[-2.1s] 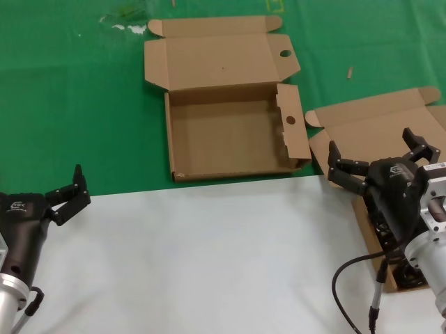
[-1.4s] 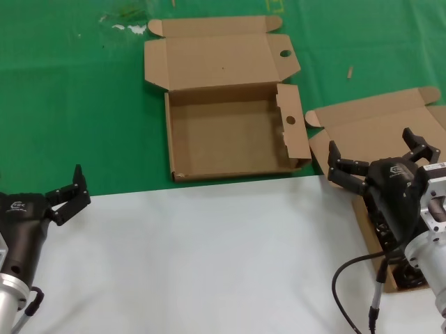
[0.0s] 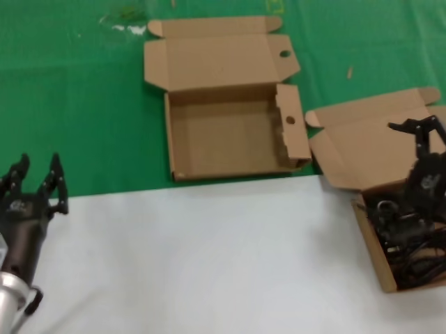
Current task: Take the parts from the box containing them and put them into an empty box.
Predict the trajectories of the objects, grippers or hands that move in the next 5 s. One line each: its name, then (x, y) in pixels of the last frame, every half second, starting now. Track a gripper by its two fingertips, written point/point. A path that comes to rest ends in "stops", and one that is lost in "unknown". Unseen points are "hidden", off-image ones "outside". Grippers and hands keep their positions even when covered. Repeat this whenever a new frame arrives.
black bundled power cord: (414, 212) (414, 212) (414, 212) (414, 202) (414, 192) (404, 178) (350, 152) (296, 126) (233, 130) (221, 131) (220, 131)
black bundled power cord: (420, 237) (420, 237) (420, 237) (417, 225) (415, 213) (412, 204) (407, 203) (402, 203) stops
robot's left gripper: (23, 157)/(55, 157) (34, 155)/(45, 155) stops
robot's right gripper: (359, 210)/(389, 133) (429, 256)/(420, 182) (418, 253)/(408, 190) (422, 241)/(416, 194) (411, 229)/(408, 207) (427, 189)/(425, 177) (434, 183)/(431, 171) (316, 134)/(313, 122) (234, 137)/(231, 127) (225, 136)/(221, 124) (226, 118)/(227, 87)

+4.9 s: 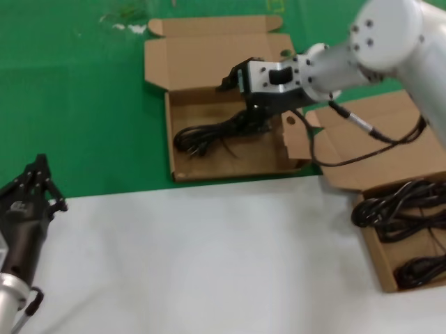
black bundled power cord: (401, 202) (401, 202) (401, 202) (401, 202) (406, 215) stops
robot's left gripper: (37, 155)/(42, 155) (37, 155)/(42, 155) (33, 156)/(47, 155) (20, 158)/(58, 157) (6, 162)/(69, 161) outside/(75, 165) stops
robot's right gripper: (225, 124)/(223, 98) (230, 119)/(248, 72) (224, 127)/(257, 66) (228, 125)/(276, 68) (248, 123)/(307, 79) (282, 128)/(348, 98) (324, 142)/(394, 128) (330, 145)/(401, 132) stops

